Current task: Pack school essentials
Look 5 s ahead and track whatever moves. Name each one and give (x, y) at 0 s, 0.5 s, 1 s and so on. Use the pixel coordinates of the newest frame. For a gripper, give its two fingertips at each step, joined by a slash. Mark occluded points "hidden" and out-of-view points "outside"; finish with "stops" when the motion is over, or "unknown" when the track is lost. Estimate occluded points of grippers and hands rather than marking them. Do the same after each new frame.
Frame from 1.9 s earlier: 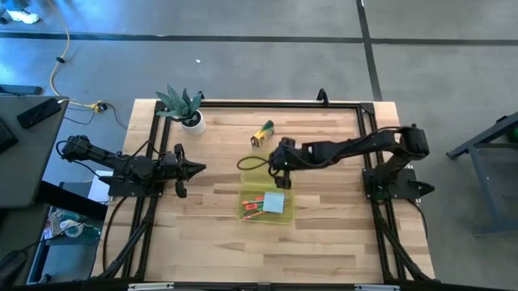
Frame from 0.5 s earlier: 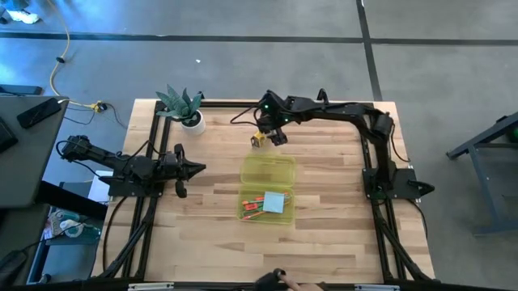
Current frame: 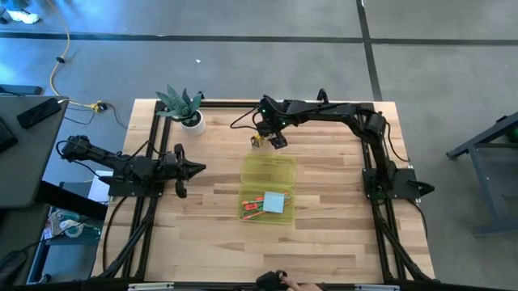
yellow crayon box: (262, 133) (262, 132) (263, 133) (264, 145) (263, 166) (261, 188) (259, 203) stops
robot's right gripper: (269, 141)/(264, 125) (268, 137)/(266, 127) (270, 136)/(269, 132) (272, 145)/(272, 141) (272, 175)/(272, 172) (268, 201)/(267, 197) (263, 209)/(264, 205) (264, 209)/(265, 206) (265, 211)/(265, 208) (265, 211)/(265, 208) (264, 211)/(265, 203)

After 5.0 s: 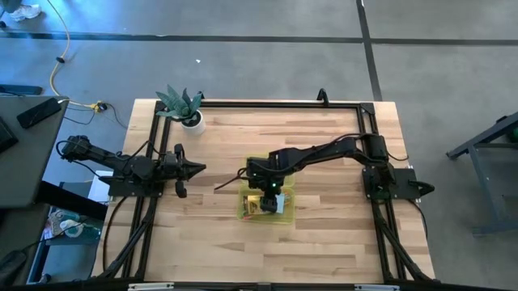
robot's left gripper: (206, 167)/(206, 167) (206, 167)/(206, 167) (206, 167)/(206, 167) (206, 167)/(206, 167) (206, 167)/(206, 167) (206, 167)/(206, 167) (206, 167)/(206, 167) (204, 162)/(205, 162) (206, 164)/(206, 165) (220, 180)/(219, 180) (231, 201)/(231, 201)
robot's right gripper: (264, 211)/(266, 203) (266, 207)/(268, 197) (269, 194)/(270, 182) (270, 181)/(271, 167) (284, 160)/(290, 147) (294, 147)/(304, 139) (292, 148)/(302, 142) (293, 145)/(302, 139) (299, 136)/(302, 134) (300, 135)/(300, 135) (297, 144)/(297, 144)

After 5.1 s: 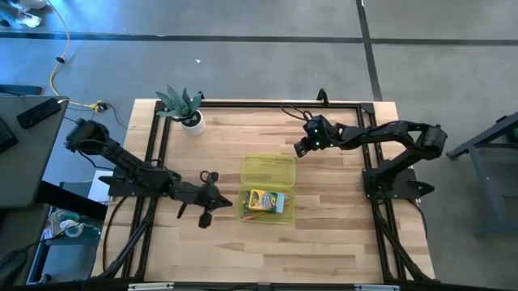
robot's left gripper: (232, 205)/(232, 205) (233, 224)/(233, 224) (242, 233)/(242, 233) (249, 229)/(249, 229) (250, 227)/(250, 227) (252, 224)/(252, 225) stops
robot's right gripper: (297, 144)/(297, 144) (298, 143)/(298, 143) (297, 143)/(297, 143) (290, 139)/(290, 139) (281, 142)/(281, 142) (274, 149)/(274, 149) (275, 151)/(275, 151) (274, 153)/(274, 153) (274, 155)/(274, 155) (274, 155)/(274, 155) (278, 155)/(278, 155)

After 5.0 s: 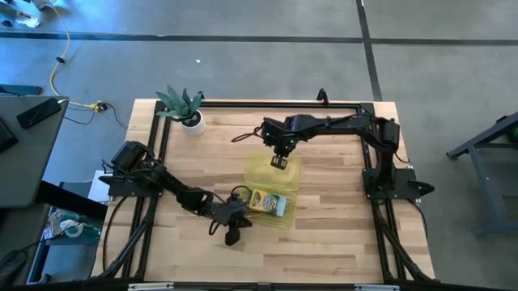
yellow crayon box: (264, 202) (264, 203) (265, 203) (266, 202) (267, 200) (270, 187) (274, 175) stops
translucent yellow-green pencil case: (270, 189) (271, 190) (271, 191) (272, 192) (273, 192) (278, 181) (282, 171) stops
light blue sticky note pad: (275, 205) (276, 205) (276, 206) (276, 206) (277, 204) (281, 191) (285, 179) stops
bundle of orange and green pens: (265, 207) (266, 207) (266, 208) (267, 207) (268, 206) (272, 194) (276, 184) stops
robot's left gripper: (252, 223)/(252, 223) (253, 221)/(253, 221) (254, 220)/(254, 220) (254, 218)/(254, 218) (255, 216)/(256, 216) (256, 211)/(256, 211) (254, 213)/(254, 213) (254, 213)/(254, 213) (255, 208)/(255, 209) stops
robot's right gripper: (278, 155)/(278, 155) (277, 157)/(277, 157) (278, 159)/(278, 159) (279, 162)/(279, 162) (280, 164)/(280, 164) (280, 179)/(280, 179) (279, 185)/(279, 185) (291, 139)/(291, 139) (307, 134)/(307, 134) (310, 145)/(311, 144) (308, 144)/(312, 140)

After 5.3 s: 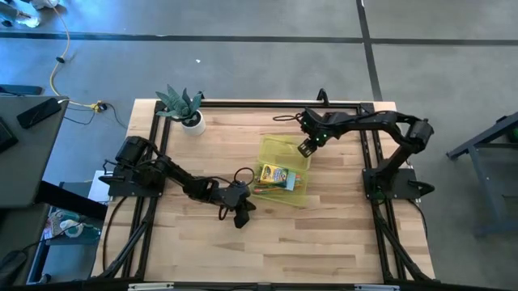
yellow crayon box: (274, 175) (276, 181) (279, 187) (281, 190) (281, 190) (281, 189) (280, 187) (278, 183) stops
light blue sticky note pad: (285, 179) (288, 184) (291, 188) (293, 191) (293, 190) (293, 189) (292, 186) (290, 182) stops
bundle of orange and green pens: (276, 184) (280, 189) (283, 194) (286, 197) (286, 197) (286, 197) (285, 194) (283, 190) stops
robot's left gripper: (255, 208)/(255, 208) (255, 208)/(255, 208) (256, 208)/(256, 208) (255, 207)/(255, 208) (253, 198)/(253, 198) (250, 174)/(250, 174) (255, 157)/(255, 157) (259, 149)/(259, 149) (261, 153)/(261, 153) stops
robot's right gripper: (308, 148)/(312, 145) (309, 147)/(310, 147) (307, 144)/(307, 144) (306, 144)/(306, 144) (305, 143)/(305, 143) (305, 141)/(305, 141) (305, 140)/(305, 140) (306, 139)/(306, 139) (305, 138)/(305, 138) (302, 141)/(306, 138) (297, 160)/(302, 154)

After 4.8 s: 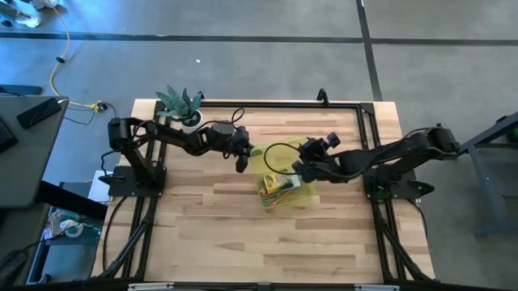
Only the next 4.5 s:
yellow crayon box: (277, 181) (277, 181) (277, 180) (276, 177) (277, 176) (276, 173) (276, 172) (276, 172) (276, 171) (278, 168)
light blue sticky note pad: (289, 179) (289, 179) (289, 178) (288, 174) (289, 173) stops
bundle of orange and green pens: (282, 188) (282, 188) (282, 187) (282, 184) (282, 183) (282, 180) stops
robot's left gripper: (261, 153)/(261, 153) (261, 153)/(261, 153) (261, 153)/(261, 153) (265, 155)/(265, 155) (268, 175)/(268, 176) (266, 184)/(266, 184) (265, 185)/(265, 186) (265, 185)/(265, 185) (264, 183)/(264, 183) (263, 172)/(263, 172)
robot's right gripper: (300, 143)/(307, 138) (297, 192)/(300, 186) (296, 210)/(300, 204) (284, 207)/(289, 201) (283, 205)/(287, 199) (283, 204)/(287, 199) (284, 203)/(288, 198) (290, 179)/(295, 174) (290, 182)/(295, 178) (287, 187)/(293, 183)

